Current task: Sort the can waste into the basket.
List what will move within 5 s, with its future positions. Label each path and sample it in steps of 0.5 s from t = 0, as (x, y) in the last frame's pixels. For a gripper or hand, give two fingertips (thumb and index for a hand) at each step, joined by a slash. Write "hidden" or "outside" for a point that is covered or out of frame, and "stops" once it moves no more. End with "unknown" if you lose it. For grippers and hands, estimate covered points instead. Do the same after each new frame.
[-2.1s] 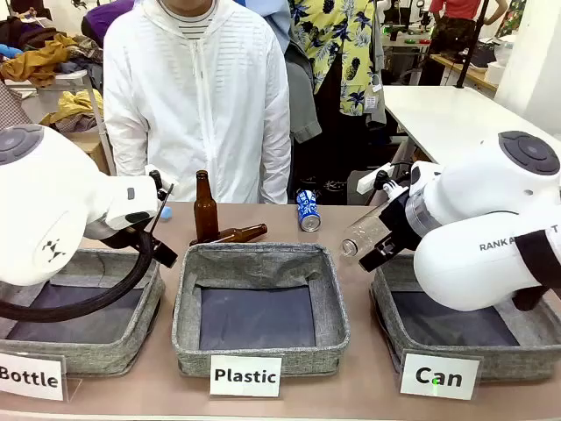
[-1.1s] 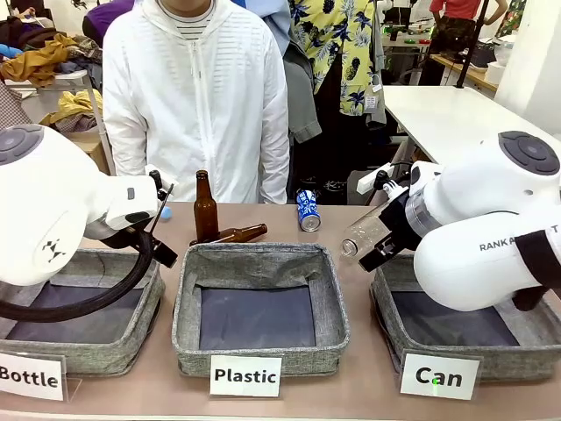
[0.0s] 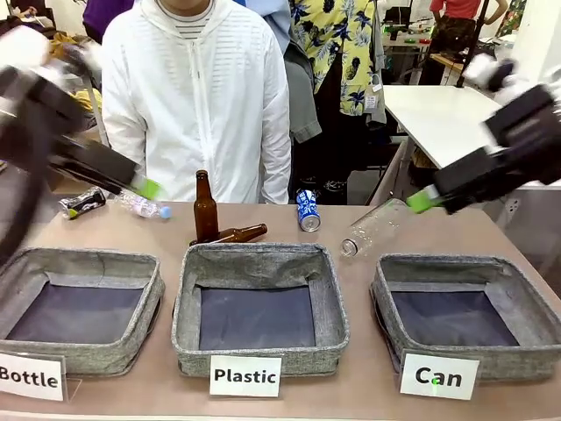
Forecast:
brown glass bottle: (226, 238) (226, 238) (226, 238) (226, 238) (226, 237) (226, 233) (215, 219) (143, 254) (82, 294) (75, 320) (76, 316)
hand on the left: outside outside (164, 149)/(166, 159) (171, 181)/(169, 195) (216, 220)/(214, 240) (219, 220)/(220, 241) (211, 205)/(216, 231) (146, 238)/(131, 264) (90, 277)/(58, 303) (87, 293)/(52, 316) (112, 201)/(97, 218)
robot's left gripper: (162, 199)/(131, 193) outside outside outside outside outside (17, 164)/outside (7, 153)/outside outside outside outside
robot's right gripper: (439, 208)/(407, 205) outside outside outside stops

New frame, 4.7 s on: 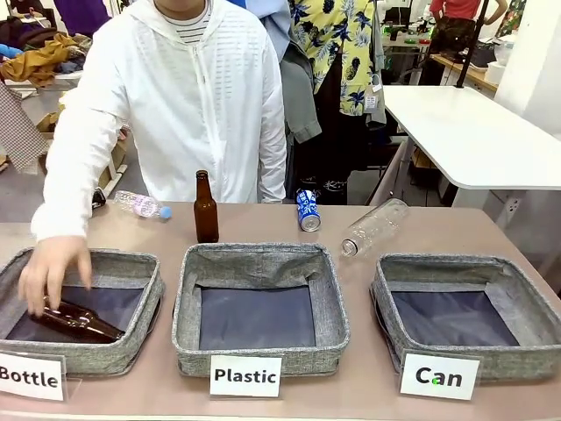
brown glass bottle: (75, 320) (77, 314) (80, 311) (85, 307) (89, 302) stops
brown glass bottle: (205, 210) (205, 210) (205, 210) (205, 210) (205, 210) (205, 210) (205, 210) (205, 210) (204, 208) (199, 195) (134, 221)
crushed black can: (82, 203) (82, 203) (82, 203) (82, 203) (82, 203) (82, 203) (82, 203) (81, 202) (67, 194) (6, 160) hidden
hand on the left: (89, 287)/(54, 308) (128, 144)/(126, 158) outside outside outside outside outside outside outside outside outside
hand on the right: outside outside outside outside outside (228, 171)/(226, 182) (215, 172)/(222, 185) (200, 190)/(212, 201) (193, 210)/(202, 219) (196, 190)/(202, 209) (142, 212)/(136, 232)
robot's left gripper: outside outside outside (40, 177)/(33, 172) (80, 175)/(65, 164) (89, 194)/(72, 183) (93, 214)/(80, 206) (89, 212)/(82, 208) (78, 207)/(72, 203) outside outside

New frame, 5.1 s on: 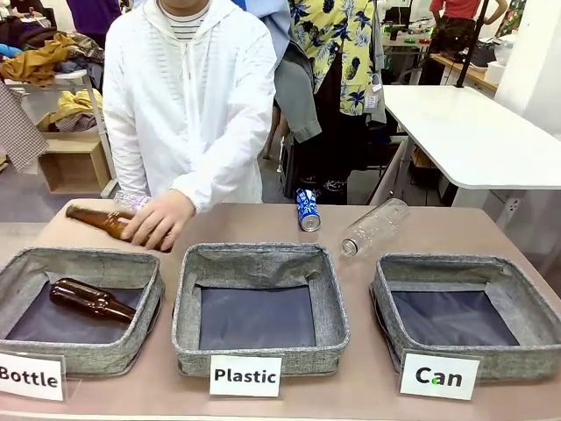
brown glass bottle: (89, 301) (85, 306) (80, 312) (77, 315) (72, 320) (66, 325) (61, 327) stops
brown glass bottle: (121, 226) (115, 251) (109, 275) (104, 290) (99, 297) (95, 304) (93, 308) stops
crushed black can: hidden hidden hidden hidden hidden hidden (151, 166) (325, 183) (354, 181) (445, 225) (483, 262)
hand on the right: (131, 217)/(123, 237) (122, 237)/(115, 257) (113, 258)/(108, 276) (153, 189)/(148, 201) (216, 170)/(212, 182) outside outside outside (253, 189)/(260, 195) outside (368, 216)/(387, 225)
robot's left gripper: outside outside outside outside outside outside/(12, 167) (175, 173)/(182, 170) (350, 195)/(347, 188) (352, 190)/(348, 184) (453, 239)/(448, 230) (489, 283)/(486, 271)

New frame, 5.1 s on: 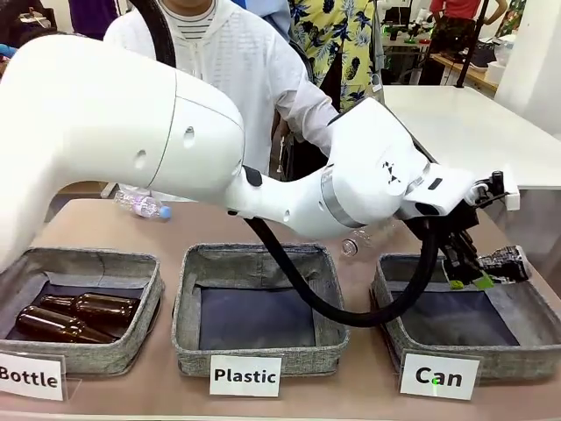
crushed black can: (487, 268) (479, 301) (478, 339) stops
large clear plastic bottle: (375, 227) (374, 227) (368, 218) (333, 214) (277, 243) (261, 290) (259, 306) (256, 321) (255, 331) stops
hand on the right: (368, 216)/(387, 225) (368, 217)/(390, 228) (362, 207)/(384, 220) (333, 202)/(347, 218) (287, 225)/(291, 247) (262, 254)/(271, 274) (264, 232)/(271, 247) (266, 210)/(271, 220) outside outside outside
robot's left gripper: (489, 287)/(485, 268) (488, 287)/(482, 261) (491, 286)/(482, 250) (495, 265)/(480, 232) (483, 254)/(469, 221) (487, 261)/(473, 227) (484, 256)/(469, 224) (452, 197)/(434, 183) (275, 169)/(267, 176) (86, 172)/(98, 201) outside/(15, 212)
robot's right gripper: outside outside outside outside outside outside outside outside (536, 228)/(534, 190) (438, 224)/(446, 181) (436, 222)/(447, 179)

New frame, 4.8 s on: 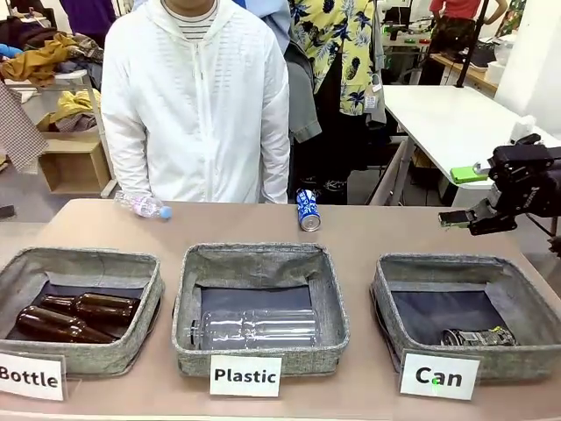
small plastic bottle with blue cap: (142, 205) (142, 205) (142, 205) (142, 206) (149, 196) (181, 196) (233, 225) (244, 277) (247, 297) stops
hand on the left: outside (167, 192)/(161, 199) (163, 194)/(147, 208) (156, 197)/(139, 214) (155, 186)/(146, 206) (179, 184)/(180, 206) (230, 209)/(238, 231) (252, 236)/(248, 258) (235, 222)/(229, 239) (193, 180)/(192, 191) outside
robot's left gripper: (0, 175)/(21, 210) (11, 177)/(30, 211) (10, 177)/(29, 210) (10, 177)/(29, 210) (10, 177)/(28, 210) (6, 173)/(26, 207) outside outside stops
robot's right gripper: (438, 220)/(449, 178) (433, 223)/(445, 180) (433, 226)/(442, 184) (426, 200)/(400, 192) (385, 203)/(349, 199) (392, 201)/(356, 197) (366, 185)/(332, 178) (334, 197)/(301, 192) (325, 208)/(294, 205) (316, 219)/(294, 217) (310, 217)/(303, 217)

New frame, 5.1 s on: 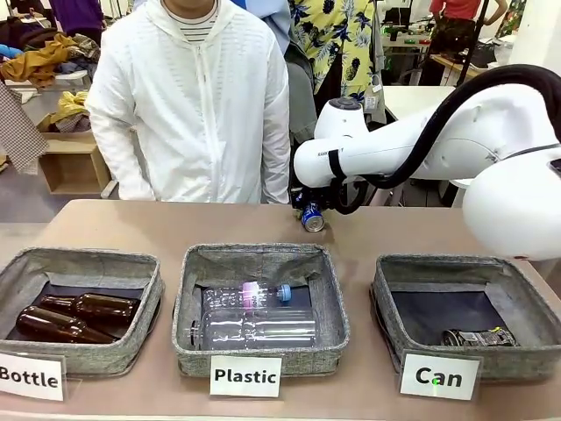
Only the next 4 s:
blue can: (310, 211) (320, 201) (405, 237) (451, 266) (438, 286) (429, 302) (433, 305) stops
robot's right gripper: (315, 217)/(299, 216) (324, 207)/(311, 207) (397, 220)/(385, 224) (454, 278)/(457, 289) (452, 268)/(457, 288) (450, 262)/(455, 287) (430, 225)/(429, 213) (421, 198)/(429, 160) (421, 205)/(426, 171)

